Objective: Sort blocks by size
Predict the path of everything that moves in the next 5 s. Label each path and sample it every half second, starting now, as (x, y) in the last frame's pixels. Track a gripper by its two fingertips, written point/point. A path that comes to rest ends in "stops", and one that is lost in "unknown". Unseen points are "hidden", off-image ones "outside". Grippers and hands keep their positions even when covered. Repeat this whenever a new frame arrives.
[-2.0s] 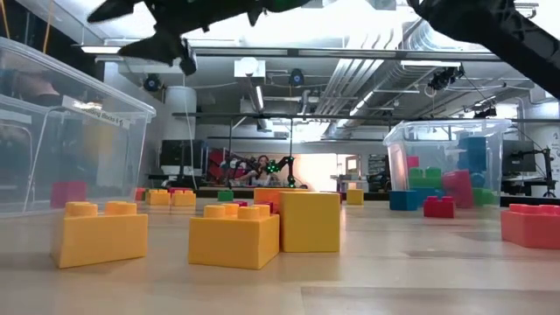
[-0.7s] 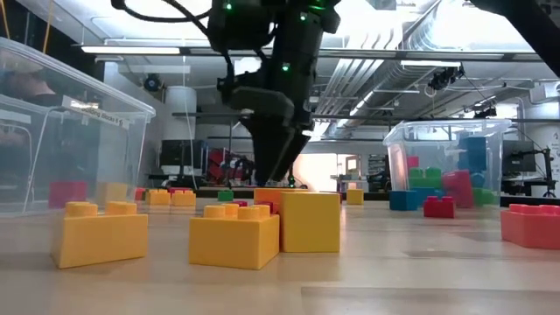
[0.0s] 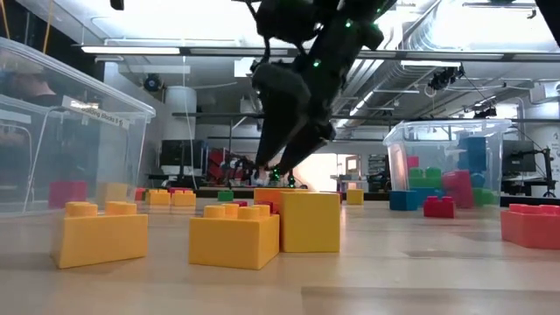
yellow cube: (310, 222) (310, 222) (310, 222) (310, 222) (310, 222) (310, 222) (310, 222) (310, 222) (308, 220) (329, 221) (365, 230)
small red block: hidden hidden (241, 154) (134, 50) (115, 51) hidden hidden hidden hidden hidden hidden
robot's left gripper: outside outside outside outside outside outside outside (310, 48)/(294, 25) (354, 136)/(329, 125) (298, 189)/(267, 184) (305, 189)/(282, 184)
robot's right gripper: (259, 167)/(280, 175) (264, 214)/(283, 212) (230, 154)/(239, 157) (119, 25)/(132, 37) (111, 24)/(142, 56) (252, 95)/(260, 113) (380, 92)/(402, 124) (405, 80)/(430, 115) (412, 91)/(436, 121) stops

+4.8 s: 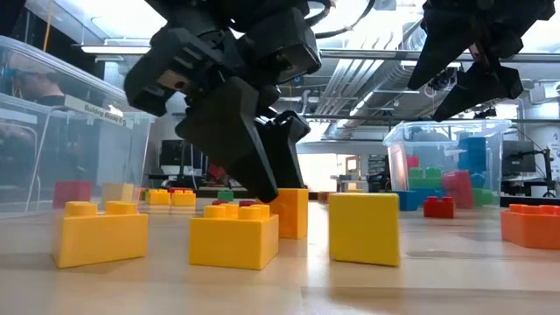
yellow-orange studded brick: (101, 234) (101, 234) (101, 234) (101, 234) (101, 234) (101, 234) (101, 234) (101, 234) (101, 234) (103, 234) (116, 230)
orange block: (283, 213) (288, 213) (275, 128) (186, 54) (96, 119) (73, 189) (73, 195) stops
robot's left gripper: (303, 188)/(277, 183) (302, 217)/(281, 216) (296, 163)/(293, 160) (198, 27)/(198, 23) (84, 59)/(84, 47) outside outside (150, 60)/(96, 30) (146, 5)/outside (143, 164)/(25, 172) (186, 173)/(110, 185)
robot's right gripper: (410, 91)/(434, 120) (411, 92)/(435, 120) (410, 92)/(434, 120) (409, 92)/(433, 120) (410, 94)/(434, 120) (410, 94)/(434, 120) (414, 95)/(437, 122) (412, 87)/(432, 118) outside/(368, 17) outside/(367, 25) outside/(371, 32)

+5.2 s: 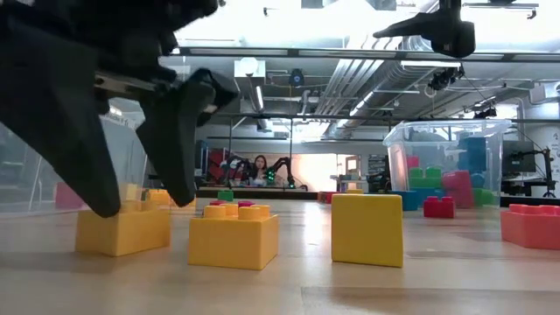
yellow-orange studded brick: (123, 228) (132, 224) (132, 224) (132, 224) (136, 207) (157, 123) (151, 4) (80, 48) (1, 195) stops
orange block: (73, 195) (73, 195) (73, 195) (73, 195) (73, 195) (73, 195) (73, 195) (73, 195) (53, 196) stops
robot's left gripper: (185, 190)/(118, 196) (204, 163)/(158, 158) (184, 144)/(143, 132) (175, 171)/(132, 165) (170, 207)/(126, 211) (165, 181)/(143, 178) (166, 2)/outside (87, 47)/(90, 43) (90, 58)/(103, 40) outside outside
robot's right gripper: outside/(373, 35) outside/(377, 41) outside/(381, 49) outside/(385, 52) outside/(386, 53) outside/(387, 53) outside/(387, 54) outside/(386, 54) outside/(387, 53) outside/(372, 31) outside/(376, 27)

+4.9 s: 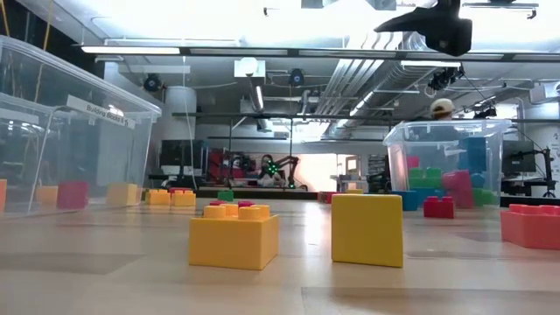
robot's right gripper: outside/(374, 29) outside/(376, 26) outside/(373, 29) outside/(377, 24) outside/(365, 42) (326, 10)/(351, 75) outside/(355, 70) outside/(356, 70) outside/(355, 70) outside/(352, 55) (360, 59)/(373, 116)

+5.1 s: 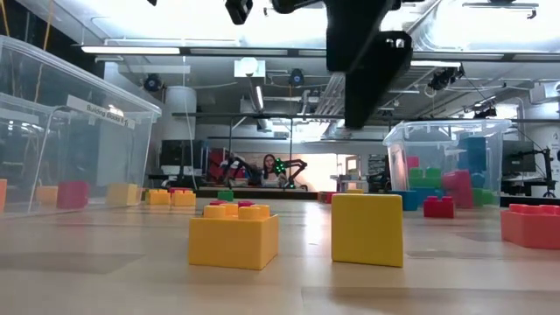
yellow cube: (367, 230) (367, 230) (367, 230) (373, 213) (387, 172) (313, 122) (179, 68) (128, 62) (117, 67) (118, 101) (113, 193)
robot's right gripper: (347, 74)/(360, 127) (376, 179)/(387, 189) (386, 255)/(395, 243) (347, 254)/(356, 237) (374, 237)/(373, 231) (265, 103)/(276, 106) (142, 49)/(155, 62) (115, 48)/(127, 61) (103, 54)/(115, 67) (96, 48)/(122, 72) (102, 30)/(132, 58)

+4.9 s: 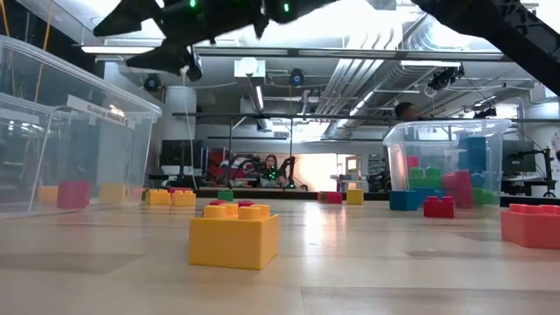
robot's left gripper: outside outside outside outside outside outside (264, 2)/outside outside (237, 46)/(237, 13) (238, 42)/(240, 7) (239, 41)/(240, 6)
robot's right gripper: (96, 31)/(126, 61) (189, 97)/(204, 110) (321, 104)/(330, 123) (435, 71)/(448, 108) (452, 75)/(461, 111) (403, 57)/(422, 99) (384, 45)/(406, 94) (368, 84)/(387, 123) (539, 133)/(495, 145) outside/(537, 196) (539, 203)/(500, 201)

